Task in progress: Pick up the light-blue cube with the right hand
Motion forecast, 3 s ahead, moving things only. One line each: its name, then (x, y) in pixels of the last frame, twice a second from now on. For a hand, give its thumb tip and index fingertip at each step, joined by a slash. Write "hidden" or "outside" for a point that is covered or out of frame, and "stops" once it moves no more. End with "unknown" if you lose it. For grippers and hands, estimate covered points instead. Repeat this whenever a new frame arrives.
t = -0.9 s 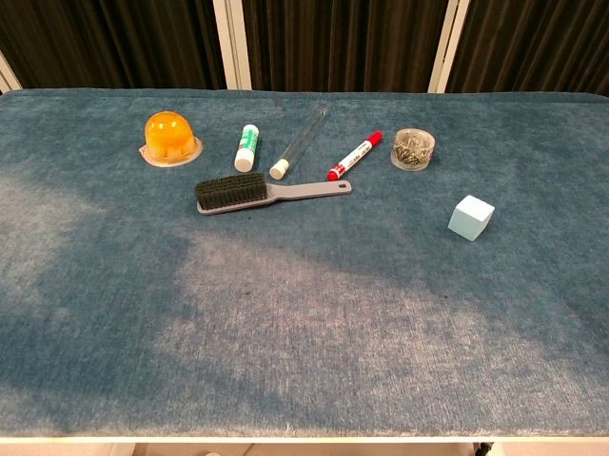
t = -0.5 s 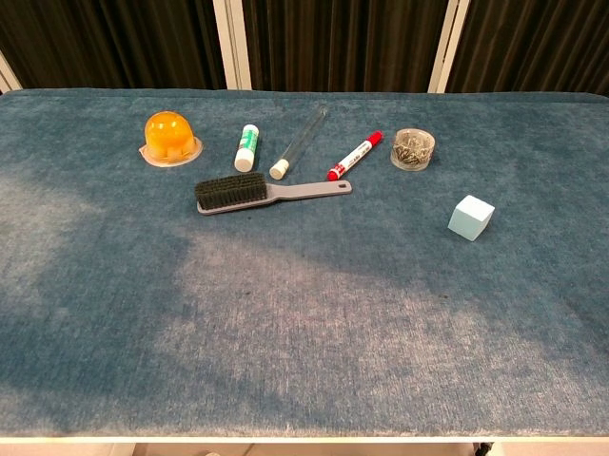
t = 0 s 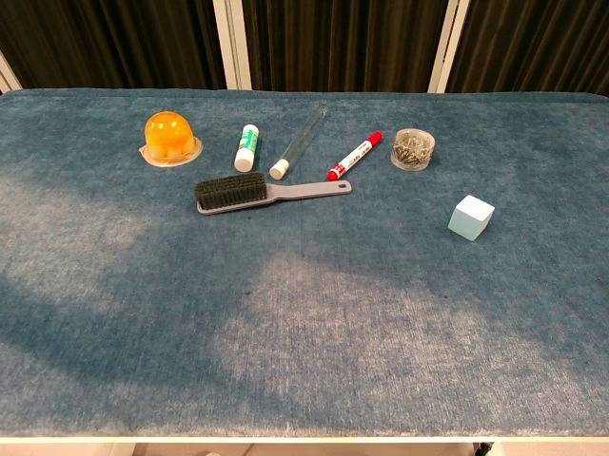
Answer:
light-blue cube: (471, 218) (471, 218) (471, 218) (468, 217) (462, 214) (448, 201) (505, 99)
five-fingered robot hand: outside outside outside (493, 229)/(477, 190) (466, 232)/(461, 194) (452, 219)/(449, 181) (504, 123)/(512, 74)

